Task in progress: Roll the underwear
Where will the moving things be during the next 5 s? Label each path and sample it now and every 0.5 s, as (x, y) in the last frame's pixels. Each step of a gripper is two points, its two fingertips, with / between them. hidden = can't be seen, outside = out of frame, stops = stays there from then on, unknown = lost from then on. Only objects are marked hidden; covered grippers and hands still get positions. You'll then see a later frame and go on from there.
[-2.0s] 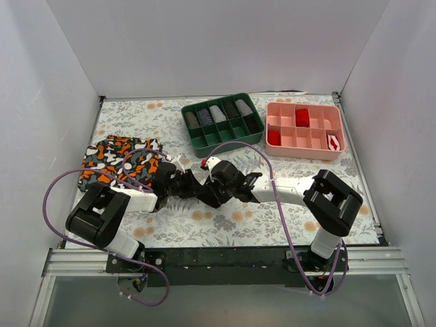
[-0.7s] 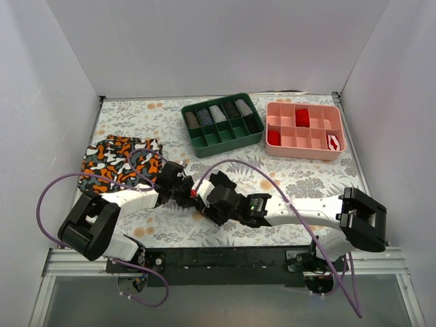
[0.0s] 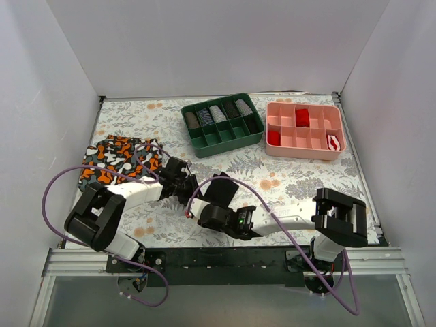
black underwear: (217, 191) (218, 192) (218, 193) (215, 200) (213, 206) (216, 206) (218, 205) (221, 204) (224, 202) stops
robot's left gripper: (202, 205)/(205, 203) (202, 205)/(205, 203) (202, 205)/(205, 203) (188, 203)/(203, 198) (184, 201)/(199, 195) (187, 207)/(200, 202) (192, 206)/(205, 202) (193, 207)/(206, 203) (195, 207)/(208, 205) (200, 206)/(213, 204) (204, 202)/(216, 200)
robot's right gripper: (214, 219)/(217, 210) (211, 218)/(215, 210) (213, 215)/(214, 214) (209, 219)/(209, 218) (211, 221)/(212, 221) (215, 220)/(215, 220) (217, 219)/(217, 219) (219, 214)/(220, 214) (224, 213)/(224, 213) (223, 209)/(223, 209) (224, 208)/(224, 208)

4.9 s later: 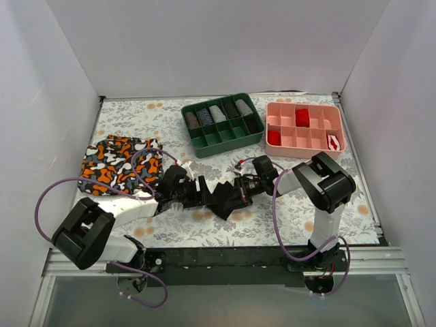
black underwear: (224, 200) (224, 199) (225, 199) (225, 199) (224, 200) (225, 200) (226, 200) (227, 200) (225, 205) (226, 206) (229, 208)
robot's left gripper: (203, 203)/(215, 201) (209, 199)/(220, 197) (213, 197)/(222, 196) (216, 198)/(220, 197) (217, 200)/(222, 198) (219, 201)/(224, 200) (219, 201)/(224, 200) (218, 201)/(225, 199) (199, 196)/(214, 190) (192, 200)/(208, 194) (204, 204)/(217, 201)
robot's right gripper: (224, 208)/(224, 208) (226, 204)/(229, 205) (233, 199)/(238, 197) (227, 206)/(234, 201) (221, 212)/(229, 203) (220, 216)/(230, 205) (223, 214)/(232, 205) (225, 211)/(228, 209) (221, 213)/(225, 211) (223, 212)/(226, 211) (227, 213)/(229, 213)

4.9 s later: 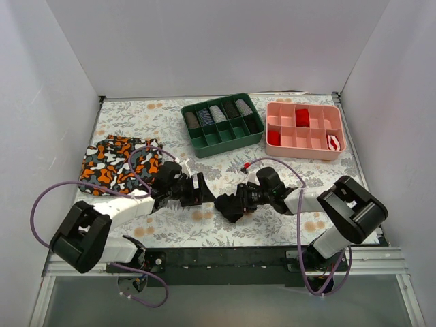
robot's left gripper: (202, 202)/(216, 199) (211, 206)/(223, 204) (216, 205)/(225, 204) (222, 207)/(227, 206) (224, 206)/(230, 204) (223, 206)/(229, 204) (223, 206)/(229, 205) (220, 205)/(230, 204) (213, 205)/(228, 202) (214, 202)/(228, 200) (217, 209)/(228, 208)
robot's right gripper: (226, 213)/(228, 213) (228, 214)/(230, 214) (228, 215)/(229, 215) (231, 215)/(239, 215) (237, 212)/(253, 205) (234, 214)/(245, 208) (236, 213)/(236, 213) (238, 212)/(238, 212) (242, 215)/(242, 215) stops

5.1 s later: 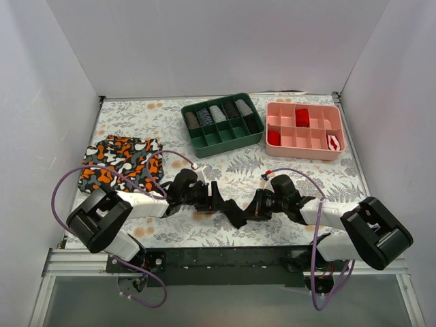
black underwear: (235, 213) (236, 212) (238, 211) (235, 212) (234, 211) (232, 210) (232, 210) (234, 209) (229, 205) (229, 201) (238, 185)
robot's left gripper: (218, 208)/(228, 208) (226, 206)/(231, 206) (228, 205)/(233, 204) (228, 204)/(233, 203) (228, 205)/(233, 204) (228, 205)/(233, 204) (228, 205)/(233, 204) (228, 204)/(233, 203) (220, 197)/(227, 196) (194, 176)/(208, 170) (192, 180)/(205, 174)
robot's right gripper: (242, 218)/(242, 218) (242, 216)/(244, 217) (245, 204)/(261, 201) (236, 221)/(253, 210) (235, 220)/(250, 210) (235, 223)/(250, 212) (236, 221)/(248, 212) (236, 221)/(246, 215) (228, 215)/(238, 210) (229, 213)/(238, 210) (241, 194)/(249, 192)

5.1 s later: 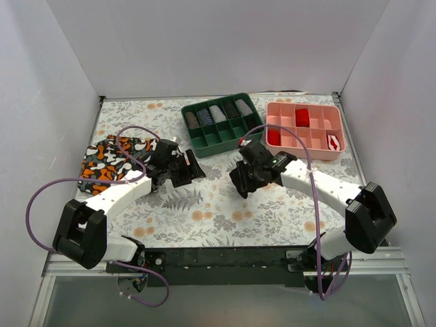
black underwear: (240, 181) (246, 142) (246, 126) (243, 127) stops
robot's left gripper: (192, 181)/(205, 175) (191, 181)/(205, 175) (187, 183)/(207, 176) (184, 185)/(204, 178) (184, 185)/(204, 178) (184, 188)/(204, 181) (184, 191)/(203, 184) stops
robot's right gripper: (243, 188)/(251, 186) (247, 141)/(256, 140) (245, 125)/(253, 122) (243, 130)/(250, 127) (241, 133)/(247, 130) (242, 132)/(249, 130) (242, 136)/(249, 133) stops

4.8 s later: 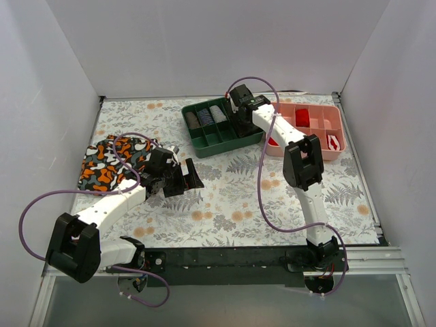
black underwear: (243, 127) (237, 125) (235, 126) (233, 137) stops
green divided tray: (223, 124) (218, 122) (215, 123) (213, 133) (213, 138) stops
robot's right gripper: (241, 137)/(247, 134) (235, 133)/(242, 130) (235, 134)/(242, 131) (233, 148)/(240, 145) (233, 148)/(240, 146) (233, 141)/(241, 138) (234, 145)/(242, 142) (226, 147)/(233, 143) (227, 146)/(234, 144) (231, 145)/(238, 144) (232, 145)/(239, 143)

